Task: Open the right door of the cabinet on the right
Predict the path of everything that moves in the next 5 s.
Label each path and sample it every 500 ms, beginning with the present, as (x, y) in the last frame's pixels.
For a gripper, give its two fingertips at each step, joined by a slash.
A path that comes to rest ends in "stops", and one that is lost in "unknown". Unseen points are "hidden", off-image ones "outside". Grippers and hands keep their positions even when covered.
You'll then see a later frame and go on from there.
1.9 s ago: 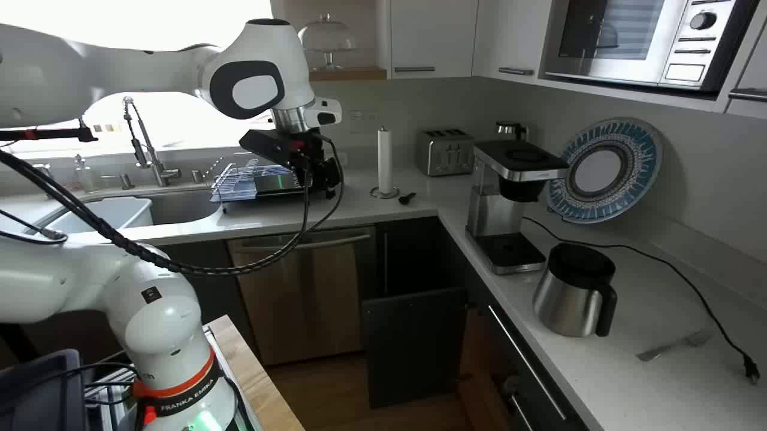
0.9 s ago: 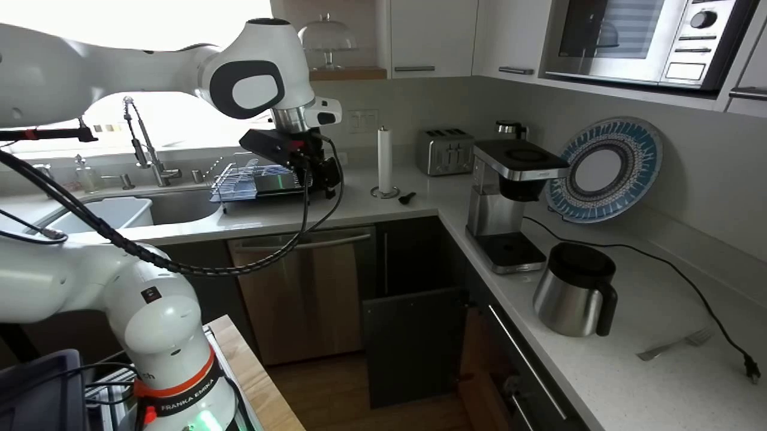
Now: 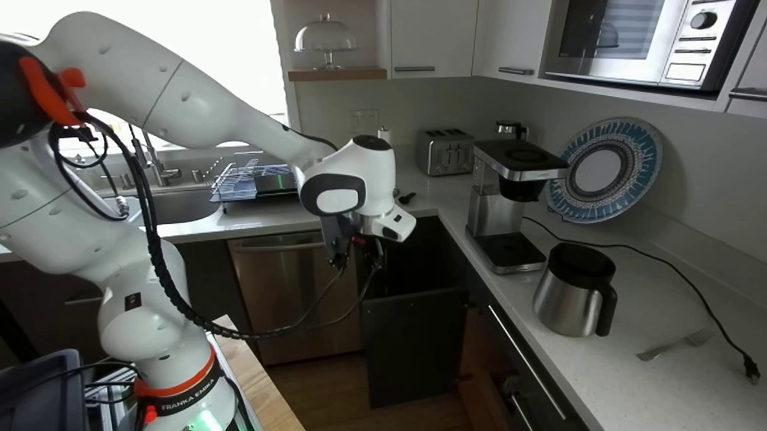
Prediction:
gripper: (377, 294)/(368, 268) (396, 368)/(399, 335) (400, 375)/(403, 341) (407, 369)/(417, 338) (430, 390)/(449, 366) (456, 416)/(483, 398) (467, 425)/(495, 407) (482, 425)/(511, 407) (499, 423)/(526, 403) (501, 430)/(527, 411) outside/(526, 415)

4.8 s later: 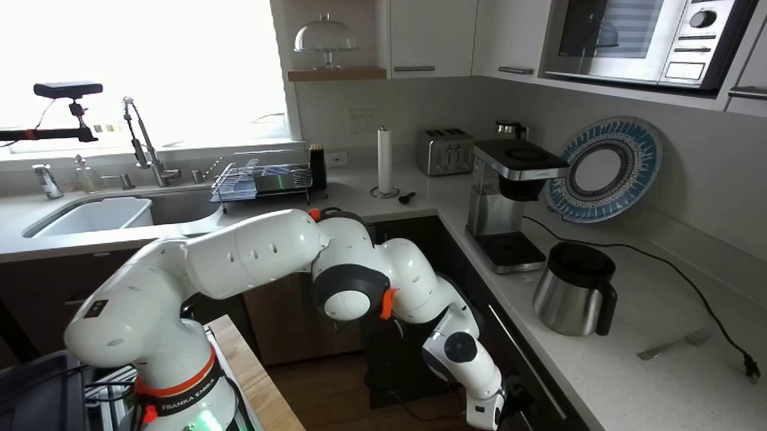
gripper: outside/(527, 413) outside/(523, 419) outside/(518, 425) outside/(513, 429) outside outside outside outside outside outside outside

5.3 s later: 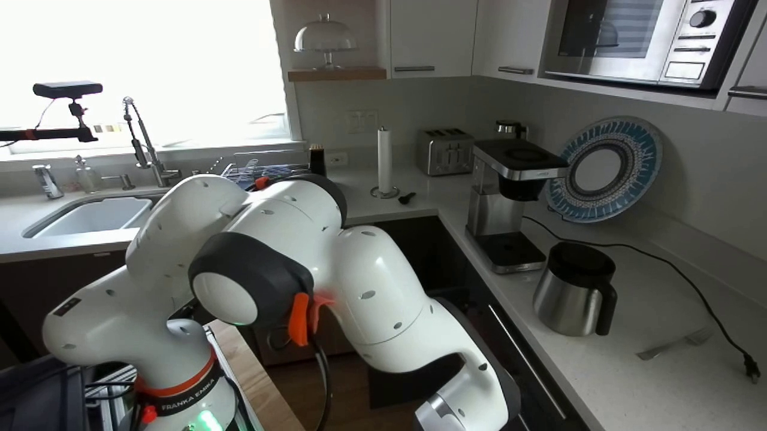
gripper: outside outside (462, 430)/(492, 409) outside/(498, 411) (476, 405)/(504, 386) (489, 414)/(515, 396) (498, 425)/(525, 408) outside/(522, 425) outside outside outside

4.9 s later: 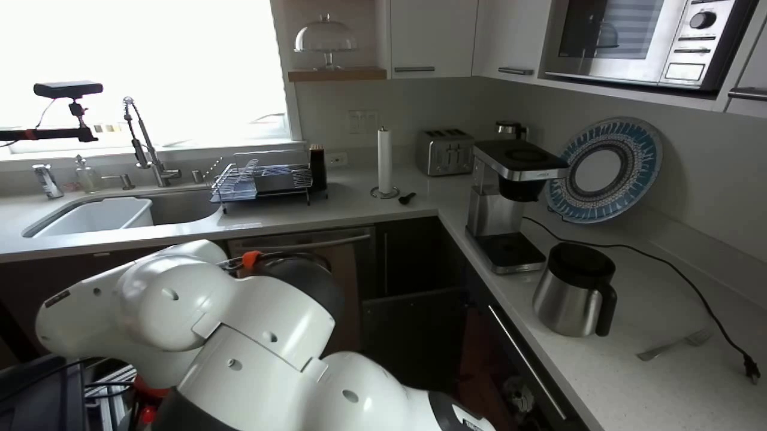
gripper: outside outside outside outside (470, 414)/(482, 386) (469, 395)/(471, 391) (462, 423)/(462, 423) outside outside outside outside

